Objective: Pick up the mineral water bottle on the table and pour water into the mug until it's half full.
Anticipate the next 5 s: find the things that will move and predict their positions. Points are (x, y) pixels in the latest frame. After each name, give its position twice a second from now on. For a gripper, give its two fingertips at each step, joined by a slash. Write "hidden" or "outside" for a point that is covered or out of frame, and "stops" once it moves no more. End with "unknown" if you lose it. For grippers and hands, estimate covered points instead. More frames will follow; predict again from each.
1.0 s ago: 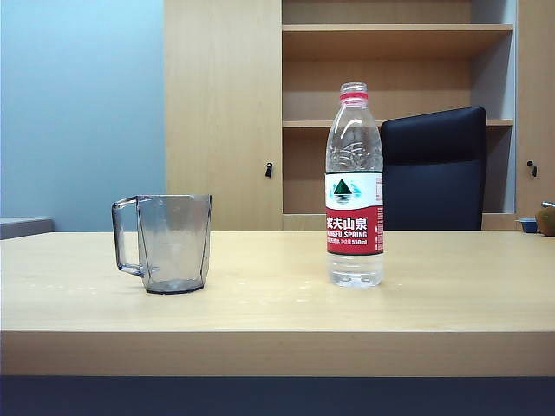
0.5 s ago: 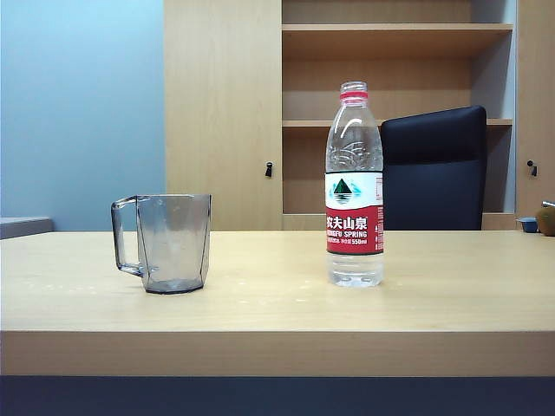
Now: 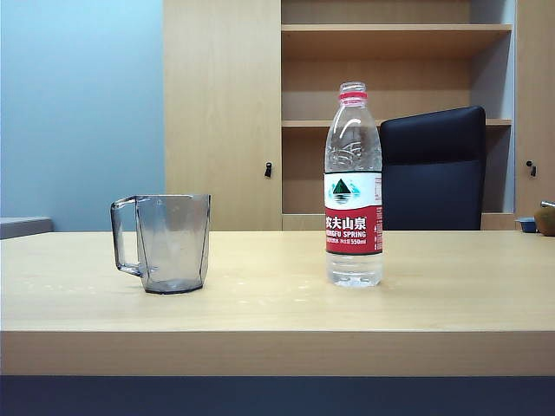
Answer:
clear water bottle with red label: (355, 188) (355, 188) (355, 188) (351, 186) (315, 174) (301, 182) (298, 170) (296, 158) (292, 148) (289, 148) (280, 167)
robot's left gripper: outside (1, 128)/(1, 128) (10, 95)/(10, 95) (10, 95)/(10, 95) (10, 95)/(10, 95) (9, 96)/(9, 96) (3, 100)/(3, 100) stops
robot's right gripper: outside (384, 184)/(429, 190) (330, 203)/(382, 208) (336, 208)/(357, 207) (310, 198)/(322, 175) (311, 211)/(313, 185) (323, 191)/(321, 164) (315, 177)/(310, 149) (318, 168)/(309, 140) (312, 166)/(305, 138) (287, 191)/(302, 168)

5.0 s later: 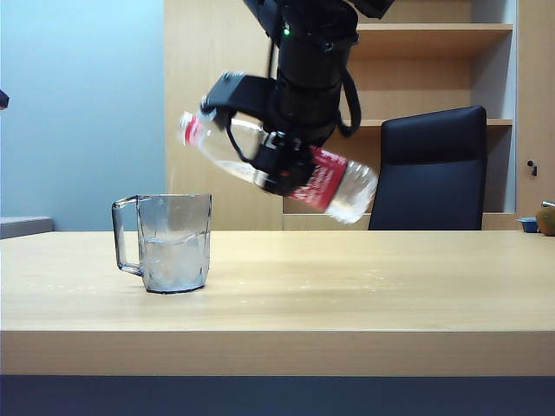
clear water bottle with red label: (279, 166) (309, 175) (319, 187) stops
robot's left gripper: (3, 100)/(3, 100) (3, 101)/(3, 101) (3, 101)/(3, 101) outside outside outside outside outside stops
robot's right gripper: (287, 192)/(302, 168) (297, 204)/(328, 202) (285, 210)/(343, 209) (317, 197)/(382, 195) (401, 135)/(432, 137) (350, 1)/(351, 2) (326, 46)/(327, 46) (374, 50)/(376, 51) outside outside outside

